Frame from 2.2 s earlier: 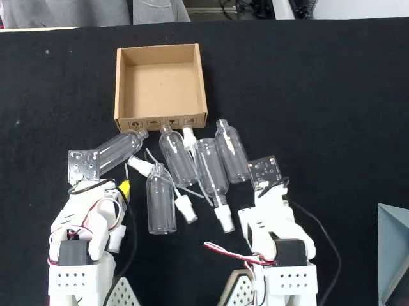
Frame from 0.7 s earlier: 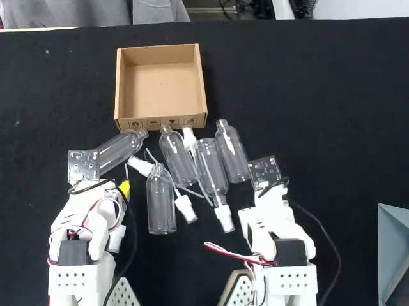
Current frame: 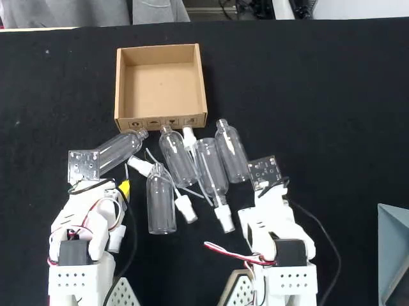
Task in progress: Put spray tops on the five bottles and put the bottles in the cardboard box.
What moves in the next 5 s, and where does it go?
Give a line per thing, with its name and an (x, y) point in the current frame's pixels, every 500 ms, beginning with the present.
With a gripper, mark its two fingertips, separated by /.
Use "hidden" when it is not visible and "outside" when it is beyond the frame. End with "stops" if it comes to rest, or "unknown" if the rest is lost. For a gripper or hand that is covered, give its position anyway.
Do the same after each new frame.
right gripper: (252, 199)/(258, 198) (252, 199)/(258, 198) (252, 198)/(258, 197) (251, 189)/(257, 188) (249, 176)/(256, 175) (250, 172)/(257, 171) (257, 161)/(264, 160) (266, 147)/(273, 146) (265, 137)/(273, 136) (261, 126)/(271, 124) (249, 127)/(262, 124)

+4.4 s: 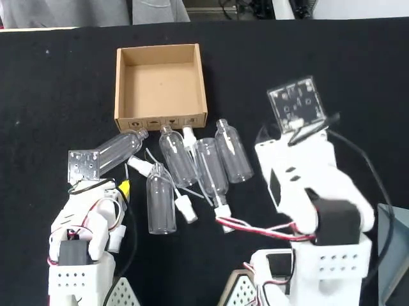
clear plastic bottle: (233, 152) (233, 152) (233, 152) (233, 152) (233, 152) (233, 152) (232, 152) (232, 153) (232, 154) (232, 159) (233, 162)
right gripper: (263, 126)/(272, 124) (252, 127)/(264, 124) (240, 127)/(256, 123) (228, 135)/(248, 130) (221, 143)/(244, 137) (218, 147)/(243, 142) (217, 150)/(242, 145) (217, 152)/(242, 146) (219, 153)/(243, 147) (220, 158)/(243, 153) (222, 160)/(244, 155)

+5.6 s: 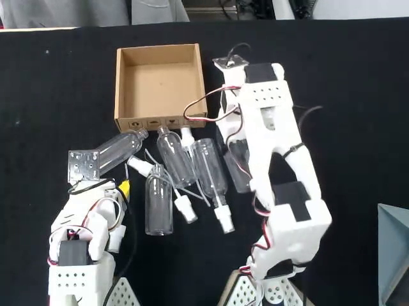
clear plastic bottle: (236, 160) (242, 163) (245, 162) (245, 160) (244, 159) (245, 157) stops
left gripper: (120, 182)/(127, 180) (120, 182)/(127, 180) (120, 182)/(127, 180) (120, 182)/(127, 180) (120, 182)/(127, 180) (120, 182)/(127, 180) (120, 182)/(127, 180) (119, 178)/(126, 177) (116, 169)/(124, 168) (112, 156)/(120, 155) (111, 160)/(126, 160)
right gripper: (224, 157)/(247, 152) (229, 160)/(253, 154) (231, 159)/(257, 152) (232, 156)/(258, 150) (231, 154)/(258, 149) (231, 151)/(259, 146) (232, 151)/(262, 145) stops

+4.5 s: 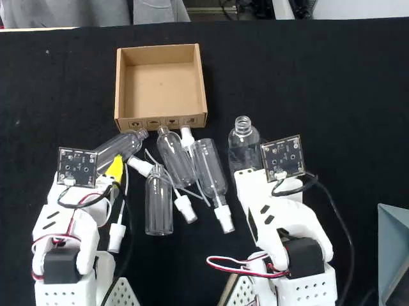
white spray top with tube: (156, 175) (156, 175) (156, 175) (156, 175) (156, 175) (156, 177) (156, 181) (155, 188) (148, 196) (145, 191) (138, 182)
clear plastic bottle: (158, 201) (158, 201) (158, 201) (158, 201) (158, 201) (158, 203) (158, 208) (155, 217) (147, 234) (150, 233) (150, 233)
white spray top with tube: (176, 193) (176, 193) (176, 193) (176, 193) (176, 193) (176, 193) (176, 193) (176, 203) (175, 231) stops
left gripper: (112, 156)/(120, 155) (111, 160)/(126, 160) (113, 165)/(136, 163) (120, 167)/(145, 162) (127, 171)/(149, 162) (129, 177)/(149, 164) (128, 183)/(146, 168) (127, 187)/(143, 172) (127, 186)/(136, 177) (123, 182)/(133, 172) (116, 174)/(126, 164)

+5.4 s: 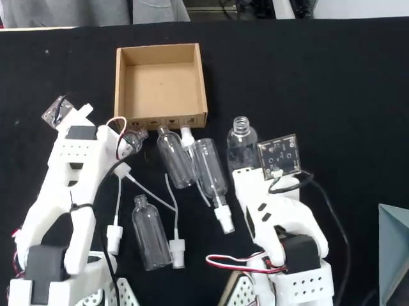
clear plastic bottle: (244, 156) (242, 156) (242, 156) (243, 156) (243, 158) (237, 160) (227, 162) (217, 164) (217, 166) stops
white spray top with tube: (133, 179) (130, 177) (126, 164) (124, 145) (123, 125) (120, 117) (116, 117) (111, 117) (121, 119) (130, 120) (139, 122)
left gripper: (111, 170)/(121, 159) (107, 168)/(117, 157) (102, 155)/(112, 144) (99, 135)/(108, 122) (97, 113)/(105, 98) (93, 105)/(100, 89) (87, 106)/(94, 91) (82, 107)/(88, 92) (92, 108)/(99, 92) (103, 108)/(110, 93) (112, 109)/(119, 94)
right gripper: (230, 149)/(260, 144) (228, 149)/(257, 143) (228, 148)/(257, 141) (228, 149)/(258, 142) (229, 151)/(258, 143) (222, 154)/(251, 144) (212, 158)/(238, 145) (201, 163)/(226, 147) (200, 165)/(224, 148) (199, 167)/(223, 148) (198, 169)/(222, 149)

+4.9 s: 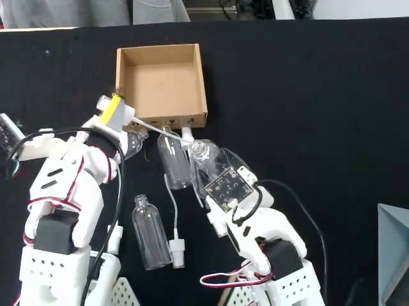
white spray top with tube: (138, 121) (142, 127) (150, 133) (169, 142) (188, 145) (200, 151) (202, 153) (205, 156) stops
left gripper: (111, 108)/(118, 93) (115, 113)/(123, 99) (122, 118)/(131, 104) (145, 125)/(153, 110) (162, 129)/(175, 118) (172, 134)/(189, 127) (175, 137)/(197, 133) (180, 145)/(218, 144) (180, 145)/(218, 144) (174, 133)/(208, 134) (151, 123)/(185, 121)

